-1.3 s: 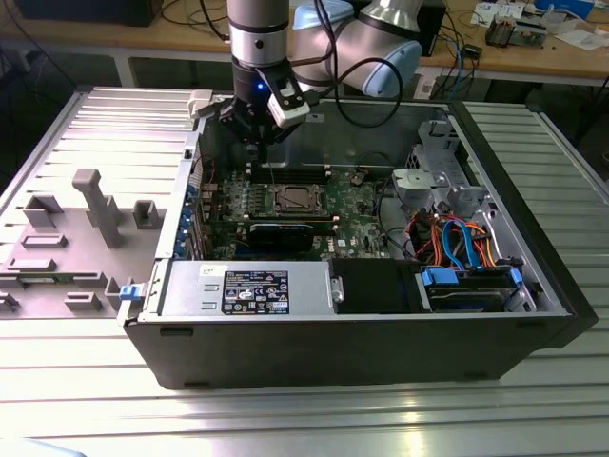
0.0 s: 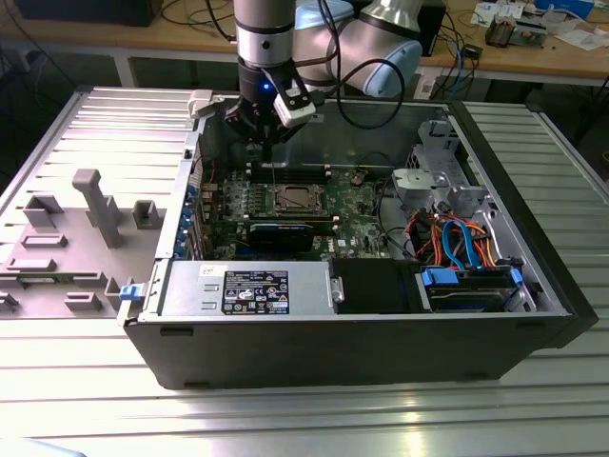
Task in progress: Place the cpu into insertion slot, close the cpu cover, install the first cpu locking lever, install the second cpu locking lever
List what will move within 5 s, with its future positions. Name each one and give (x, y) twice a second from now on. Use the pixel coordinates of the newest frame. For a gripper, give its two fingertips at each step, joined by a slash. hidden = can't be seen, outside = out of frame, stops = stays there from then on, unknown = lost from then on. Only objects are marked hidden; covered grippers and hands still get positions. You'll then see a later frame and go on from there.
metal cpu locking lever: (273, 173) (278, 174) (282, 175) (287, 175) stops
gripper: (267, 160)/(267, 160) (269, 160)/(269, 160) (272, 159)/(272, 159) (275, 158)/(275, 158) (278, 158)/(278, 158) (280, 157)/(280, 157) (282, 157)/(282, 157) stops

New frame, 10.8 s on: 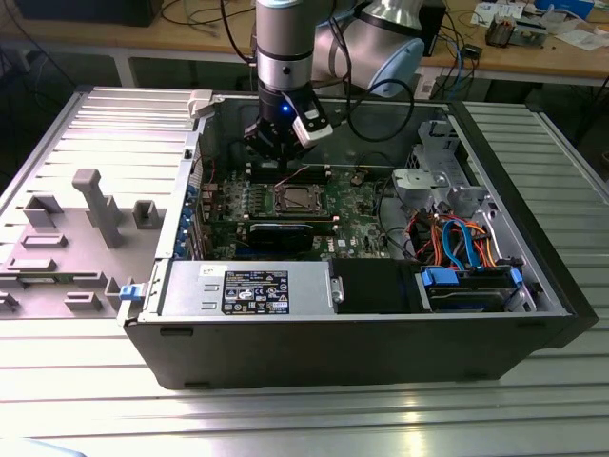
gripper: (283, 175)/(282, 175) (283, 176)/(282, 176) (283, 177)/(282, 177) (283, 179)/(282, 179) (283, 180)/(282, 180) (283, 181)/(282, 181) (284, 183)/(284, 183) (297, 184)/(296, 184) (299, 184)/(299, 184) (302, 185)/(301, 185) (306, 185)/(306, 185)

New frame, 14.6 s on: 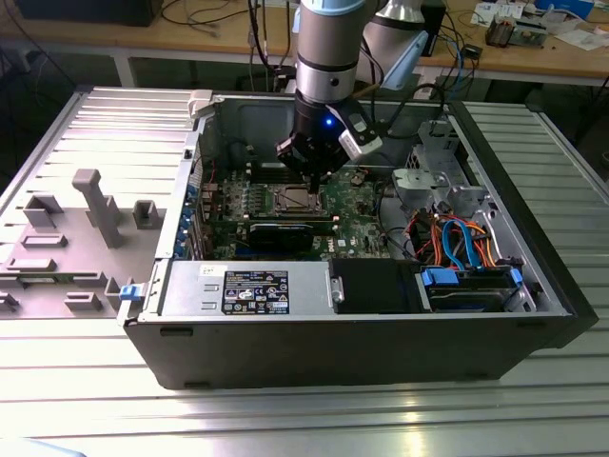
gripper: (313, 190)/(313, 190) (313, 191)/(313, 191) (313, 193)/(313, 193) (314, 195)/(313, 195) (314, 197)/(314, 197) (314, 198)/(314, 198) stops

